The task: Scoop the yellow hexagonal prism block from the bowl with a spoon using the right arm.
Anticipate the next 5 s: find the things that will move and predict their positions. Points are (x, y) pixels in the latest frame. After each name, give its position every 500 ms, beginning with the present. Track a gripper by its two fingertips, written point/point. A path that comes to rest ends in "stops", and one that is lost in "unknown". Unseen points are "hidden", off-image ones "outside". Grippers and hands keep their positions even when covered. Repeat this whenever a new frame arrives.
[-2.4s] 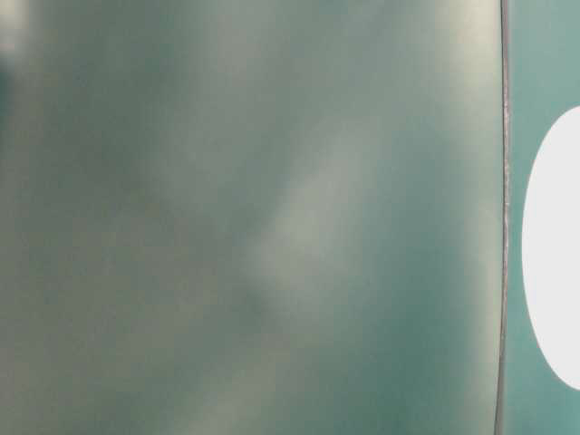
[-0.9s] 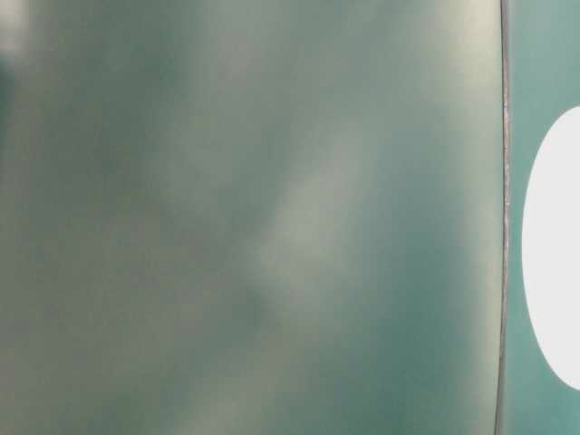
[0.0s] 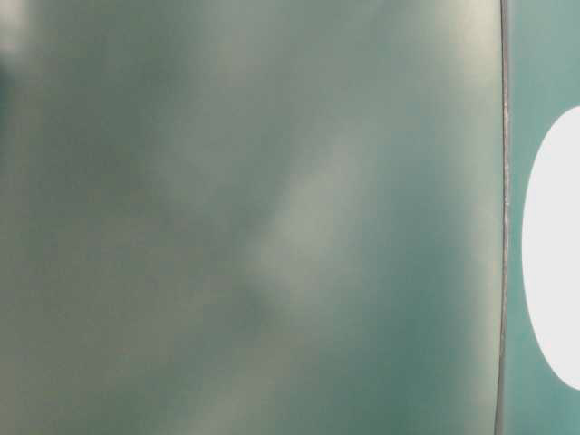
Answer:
red plastic spoon: hidden hidden hidden hidden hidden hidden (566, 43) (552, 55) (527, 76) (511, 101) (534, 129)
robot's right gripper: outside outside outside outside outside outside outside outside (443, 21)/(441, 39) (476, 69)/(472, 83) (511, 124)/(498, 135)

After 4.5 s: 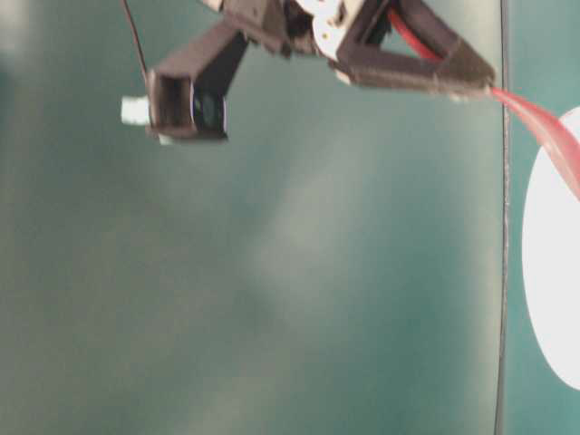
red plastic spoon: (513, 103) (534, 130) (551, 131) (558, 151) (556, 174) (553, 196) (538, 190) (520, 177) (503, 164) (522, 153) (551, 143)
robot's right gripper: (479, 71)/(474, 85) (512, 124)/(500, 135) (546, 126)/(530, 136) (555, 152)/(535, 158) (550, 187)/(529, 189) (542, 204)/(521, 204) (561, 203)/(537, 204) (524, 204)/(502, 207) (474, 132)/(464, 140) (519, 114)/(508, 120) (559, 124)/(542, 129)

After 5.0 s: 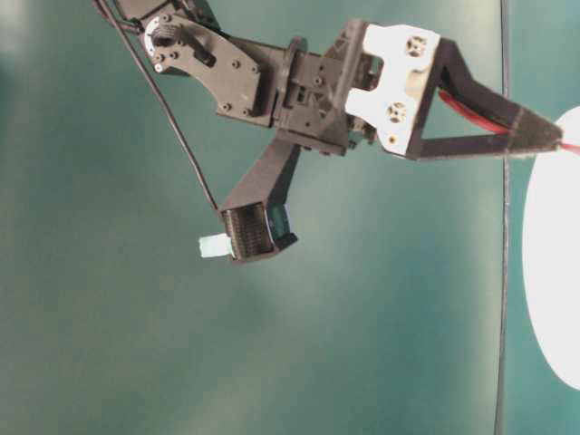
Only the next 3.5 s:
red plastic spoon: (552, 142) (550, 181) (547, 221) (540, 237) (537, 223) (501, 220) (402, 182) (375, 172)
yellow hexagonal prism block: hidden hidden hidden hidden hidden (529, 309) (407, 255) (377, 246)
robot's right gripper: (560, 124)/(543, 129) (566, 186)/(547, 185) (543, 229)/(523, 224) (532, 245)/(513, 238) (533, 231)/(513, 224) (491, 203)/(475, 200) (393, 152)/(387, 153) (353, 138)/(351, 140)

